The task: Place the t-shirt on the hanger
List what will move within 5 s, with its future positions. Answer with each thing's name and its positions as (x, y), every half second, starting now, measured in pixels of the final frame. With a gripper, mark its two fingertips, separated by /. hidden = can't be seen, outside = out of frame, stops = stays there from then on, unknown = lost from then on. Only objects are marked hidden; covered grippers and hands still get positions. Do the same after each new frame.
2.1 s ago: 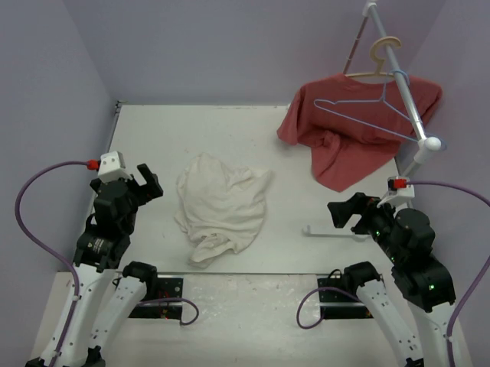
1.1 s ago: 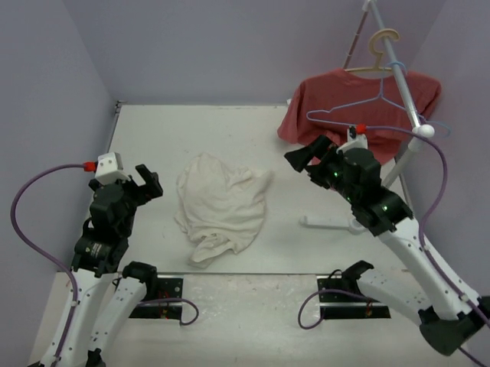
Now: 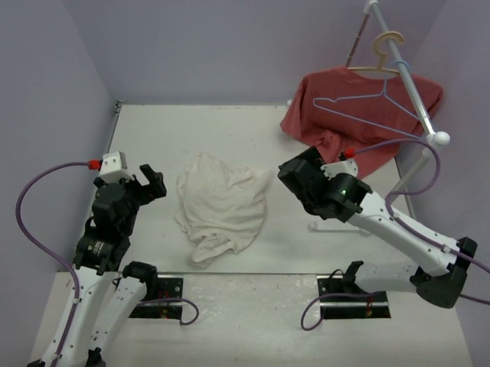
blue wire hanger: (377, 109) (377, 108) (379, 106) (381, 105) (383, 105) (389, 115) (390, 120) (390, 123) (392, 127) (395, 125) (396, 122)
robot's right gripper: (288, 163)/(305, 188) (263, 125)/(278, 152) (307, 94)/(320, 122) (329, 99)/(344, 122) (332, 120)/(339, 132) (334, 121)/(338, 130) (335, 121)/(340, 130) (335, 136)/(341, 145) (335, 132)/(349, 151) (342, 131)/(350, 144) (341, 143)/(347, 154)

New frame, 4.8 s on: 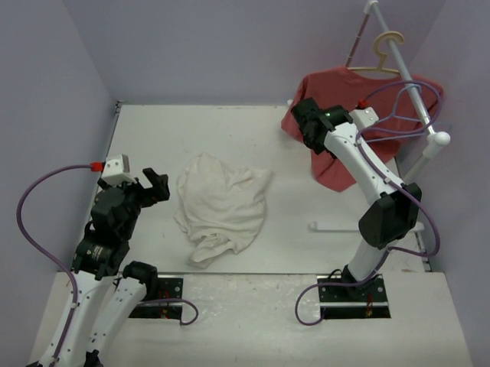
blue wire hanger: (396, 124) (397, 119) (397, 114) (356, 120) (306, 132) (290, 152) (285, 168) (290, 170) (297, 171) (298, 166) (304, 160)
white t-shirt: (221, 207) (221, 207) (221, 207) (221, 207) (221, 207) (221, 207) (221, 207) (221, 207) (221, 207) (224, 202) (230, 192)
robot's left gripper: (136, 181)/(165, 175) (137, 181)/(166, 176) (137, 181)/(166, 176) (137, 181)/(166, 176) (138, 181)/(168, 176) (155, 186)/(183, 180) (190, 178)/(210, 174) (182, 176)/(210, 171) (192, 246)/(219, 245) (205, 238)/(205, 239) (235, 192)/(235, 193)
robot's right gripper: (341, 136)/(348, 148) (344, 149)/(344, 149) (341, 144)/(341, 144) (315, 147)/(315, 148) (279, 183)/(279, 183) (265, 233)/(265, 233) (288, 228)/(289, 228) (300, 236)/(300, 236) (304, 231)/(304, 231) (302, 228)/(303, 228) (306, 220)/(306, 220)

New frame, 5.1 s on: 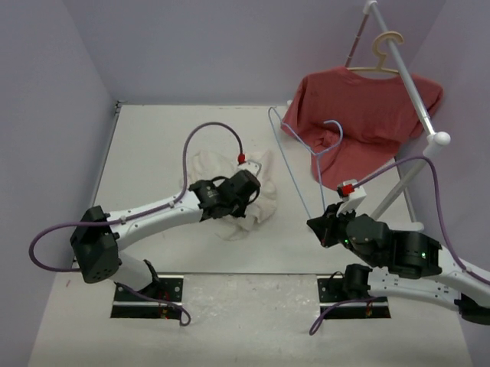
blue wire hanger: (305, 159) (300, 165) (296, 170) (293, 173) (289, 175) (284, 178) (280, 178) (277, 178) (271, 178) (264, 178) (256, 179)
white t-shirt: (231, 191) (232, 193) (232, 195) (232, 196) (232, 196) (232, 196) (232, 196) (232, 196) (230, 194) (227, 190) (223, 185)
robot's left gripper: (238, 207)/(240, 208) (218, 226)/(237, 230) (225, 246)/(238, 249) (221, 247)/(228, 248) (223, 245)/(230, 245) (224, 246)/(230, 247) (226, 244)/(231, 245) (226, 245)/(232, 245) (230, 243)/(233, 243) (217, 214)/(217, 214) (193, 155)/(194, 155)
robot's right gripper: (308, 220)/(308, 220) (308, 227)/(308, 227) (308, 228)/(308, 228) (304, 230)/(304, 230) (302, 230)/(303, 230) (299, 232)/(300, 232) (297, 231)/(297, 231) (296, 231)/(296, 231) (293, 232)/(294, 232) (289, 239)/(289, 238) (290, 232)/(291, 232)

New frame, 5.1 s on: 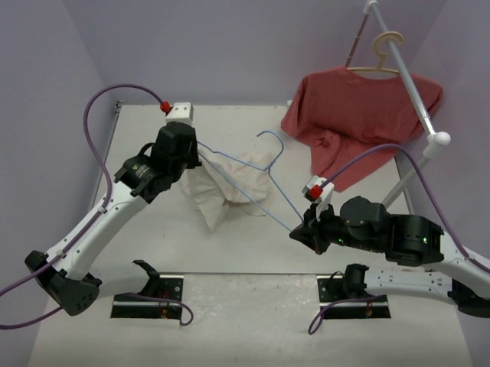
blue wire hanger: (255, 180) (250, 184) (241, 182) (229, 184) (224, 170) (229, 185) (219, 176) (283, 159) (270, 168) (240, 191) (239, 180)
white t-shirt: (222, 183) (217, 181) (214, 181) (210, 182) (205, 180) (197, 189) (195, 196) (222, 175) (229, 172) (216, 185) (217, 183)
robot's left gripper: (193, 150)/(193, 150) (183, 145)/(183, 145) (181, 147)/(181, 147) (189, 149)/(189, 149) (202, 136)/(202, 136) (185, 135)/(185, 135) (192, 156)/(192, 156) (272, 148)/(272, 148) (190, 137)/(190, 137) (195, 142)/(195, 142) (201, 150)/(201, 150)
robot's right gripper: (290, 233)/(290, 233) (290, 235)/(290, 234) (283, 230)/(283, 230) (277, 234)/(277, 233) (265, 211)/(265, 211) (274, 213)/(274, 213) (258, 209)/(259, 209) (297, 204)/(298, 204) (297, 217)/(297, 217) (279, 230)/(279, 229) (270, 213)/(270, 213)

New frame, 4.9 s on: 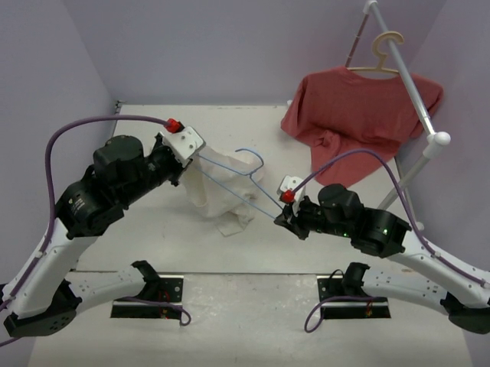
blue wire hanger: (239, 182) (242, 167) (243, 162) (252, 163) (240, 173) (228, 173) stops
white t-shirt: (219, 183) (207, 182) (208, 182) (211, 185) (211, 186) (212, 182) stops
robot's left gripper: (197, 149)/(197, 150) (203, 149)/(203, 149) (202, 138)/(202, 138) (206, 127)/(206, 127) (221, 133)/(221, 133) (234, 147)/(234, 147) (248, 167)/(248, 167) (233, 144)/(243, 160) (220, 125)/(242, 158) (190, 117)/(216, 151) (226, 141)/(233, 163)
robot's right gripper: (274, 220)/(275, 220) (271, 209)/(272, 209) (284, 203)/(284, 203) (295, 212)/(296, 212) (276, 215)/(276, 215) (264, 212)/(264, 212) (251, 211)/(251, 211) (251, 212)/(251, 212) (250, 210)/(250, 210) (253, 212)/(254, 212) (256, 214)/(256, 214)

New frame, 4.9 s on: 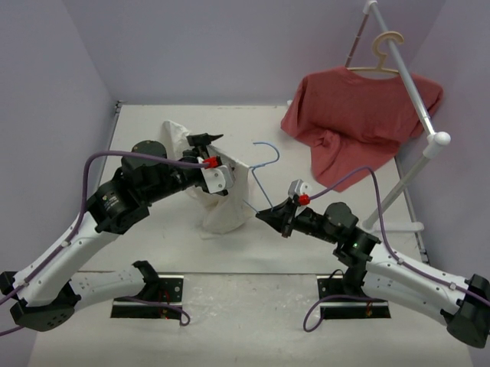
blue wire hanger: (232, 174) (229, 173) (222, 180) (220, 183) (216, 181) (216, 182) (217, 182) (215, 183) (213, 183) (231, 173) (248, 165)
white t-shirt: (214, 179) (212, 180) (214, 192) (212, 195) (207, 196) (207, 196) (207, 196) (214, 197) (222, 197) (240, 192) (255, 190)
robot's left gripper: (224, 137)/(233, 165) (231, 154)/(232, 160) (234, 168)/(234, 168) (228, 166)/(228, 167) (214, 162)/(214, 162) (214, 161)/(214, 162) (214, 163)/(215, 164) (215, 163)/(215, 164) (210, 166)/(210, 166) (228, 162)/(228, 163) (253, 150)/(254, 151)
robot's right gripper: (256, 214)/(256, 214) (259, 214)/(259, 214) (264, 213)/(264, 213) (263, 211)/(274, 192) (293, 188)/(305, 187) (251, 206)/(263, 208) (241, 207)/(249, 209) (237, 213)/(237, 213) (288, 178)/(288, 178) (304, 157)/(304, 157) (272, 154)/(272, 154)

